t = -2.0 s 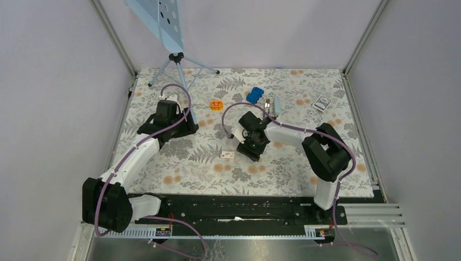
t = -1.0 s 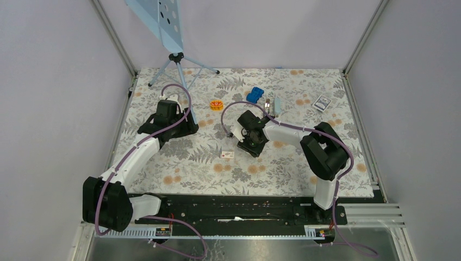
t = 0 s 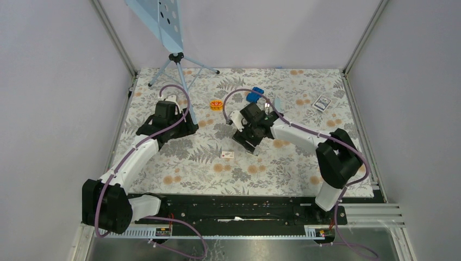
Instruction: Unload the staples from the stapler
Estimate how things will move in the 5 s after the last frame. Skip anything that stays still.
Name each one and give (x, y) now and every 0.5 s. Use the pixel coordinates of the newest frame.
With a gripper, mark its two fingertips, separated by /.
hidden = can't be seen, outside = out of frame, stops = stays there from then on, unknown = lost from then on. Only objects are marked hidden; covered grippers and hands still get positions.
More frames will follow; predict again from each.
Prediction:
right gripper: (234, 139)/(252, 151) (236, 146)/(254, 157) (237, 149)/(255, 159) (237, 149)/(255, 159) (238, 149)/(256, 158) (237, 150)/(255, 159) (235, 150)/(254, 159) (247, 128)/(257, 142) (255, 129)/(259, 141) (256, 141)/(257, 147) (256, 143)/(257, 150)

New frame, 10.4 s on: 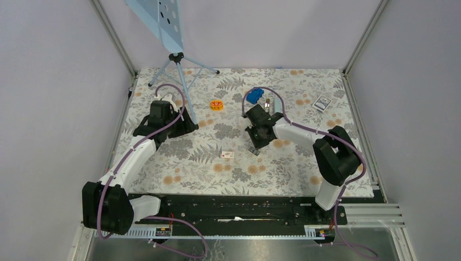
right gripper: (254, 143)/(257, 149) (251, 143)/(260, 150) (249, 144)/(262, 150) (247, 143)/(265, 152) (247, 141)/(267, 151) (246, 140)/(268, 151) (244, 141)/(267, 153) (242, 142)/(266, 155) (244, 142)/(265, 154) stops

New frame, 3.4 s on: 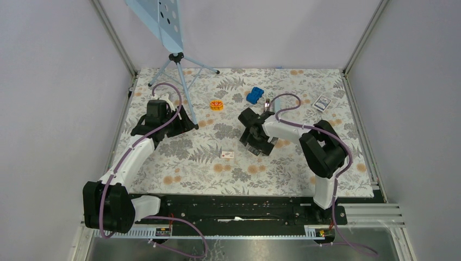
right gripper: (242, 142)/(266, 155) (244, 142)/(265, 154) (245, 142)/(264, 153) (247, 142)/(263, 152) (248, 142)/(262, 150) (250, 142)/(261, 149) (252, 141)/(260, 148) stops

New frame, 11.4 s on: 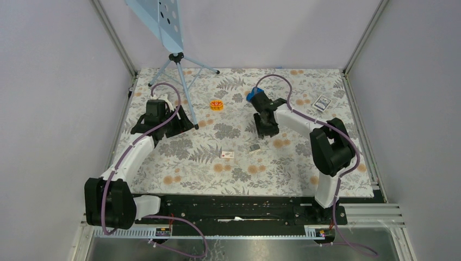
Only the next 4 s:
left gripper: (194, 127)/(180, 107) (194, 116)/(184, 97) stops
right gripper: (259, 132)/(261, 138) (254, 126)/(257, 139) (251, 137)/(254, 148) (253, 142)/(255, 148) stops

